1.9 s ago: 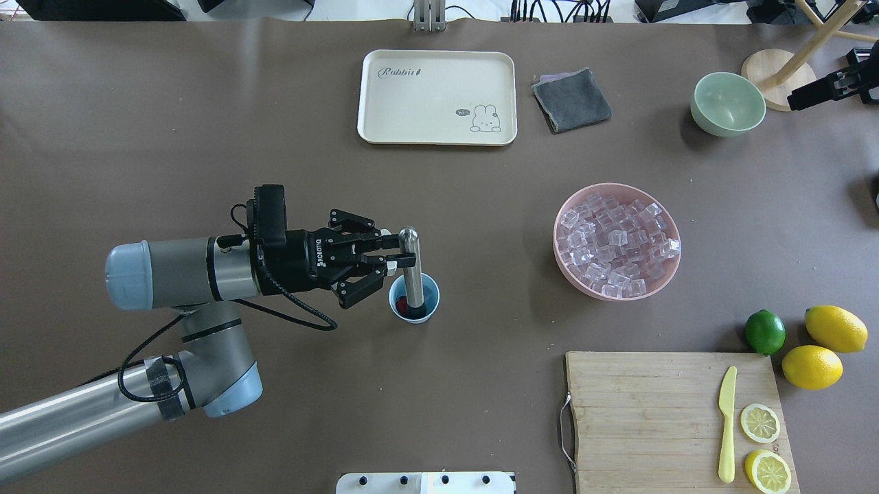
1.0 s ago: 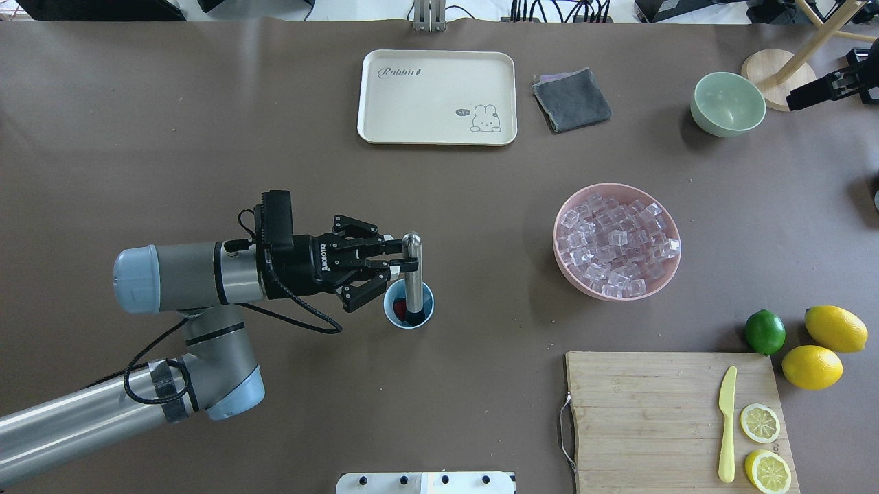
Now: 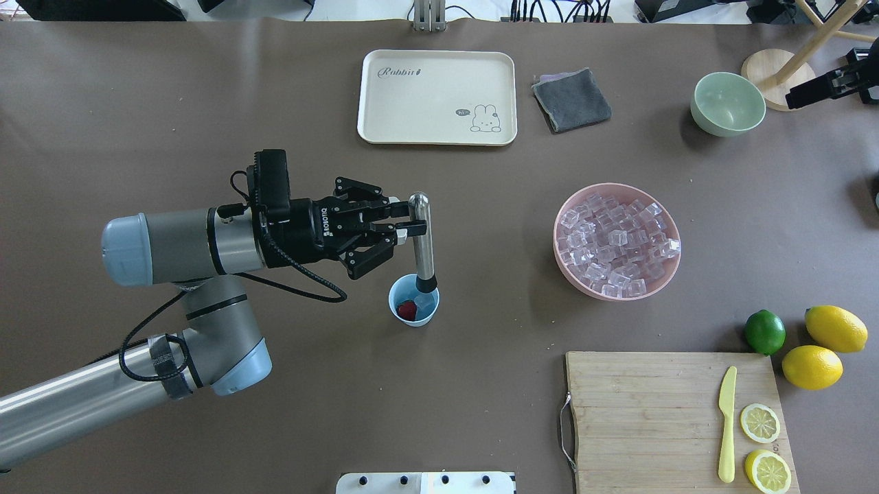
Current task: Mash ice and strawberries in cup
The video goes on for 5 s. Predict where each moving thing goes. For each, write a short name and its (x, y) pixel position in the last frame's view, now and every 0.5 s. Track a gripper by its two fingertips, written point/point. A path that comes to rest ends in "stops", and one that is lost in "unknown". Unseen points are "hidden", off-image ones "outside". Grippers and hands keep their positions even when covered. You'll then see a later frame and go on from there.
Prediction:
steel muddler with black tip: (423, 243) (415, 248) (409, 252) (409, 254) (414, 253) (396, 222) (334, 158) (273, 95) (191, 52) (77, 29) hidden
robot's left gripper: (422, 210)/(427, 227) (412, 215)/(416, 231) (409, 220)/(413, 236) (409, 222)/(414, 237) (413, 222)/(418, 237) (418, 192)/(424, 207) (382, 109)/(390, 121) (289, 31)/(298, 39) (190, 4)/(200, 6) outside outside
robot's right gripper: (791, 101)/(852, 81) (791, 100)/(852, 80) (791, 100)/(852, 80) (790, 98)/(851, 78) (791, 95)/(853, 75) (791, 95)/(853, 75) (790, 97)/(852, 78) (787, 101)/(848, 83) (781, 107)/(842, 89) (771, 115)/(830, 96) (761, 121)/(819, 101)

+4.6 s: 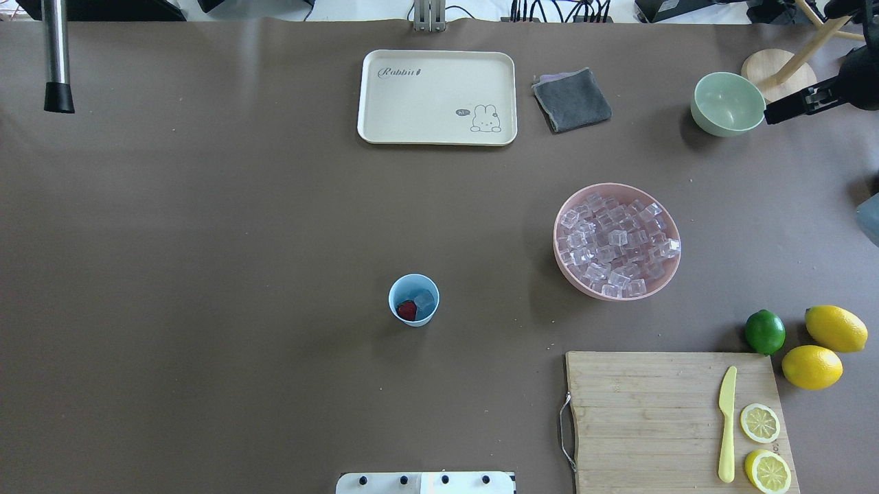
robot's right gripper: (769, 117)/(828, 97) (760, 122)/(817, 102) (754, 125)/(812, 105) (745, 131)/(802, 110) (745, 132)/(801, 110) (739, 135)/(794, 111) (733, 137)/(789, 113) (720, 144)/(773, 120) stops

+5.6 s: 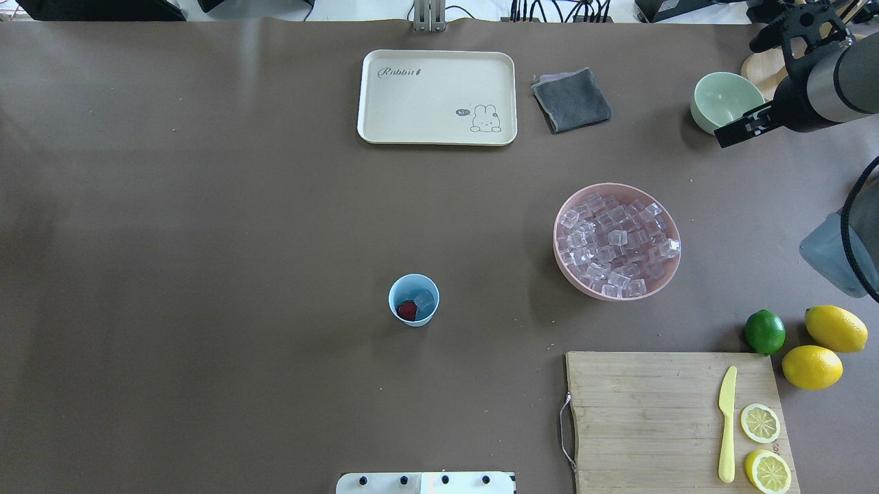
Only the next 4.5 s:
robot's right gripper: (720, 136)/(775, 109) (723, 134)/(779, 108) (725, 132)/(781, 106) (761, 119)/(819, 94) (843, 95)/outside outside outside outside outside outside

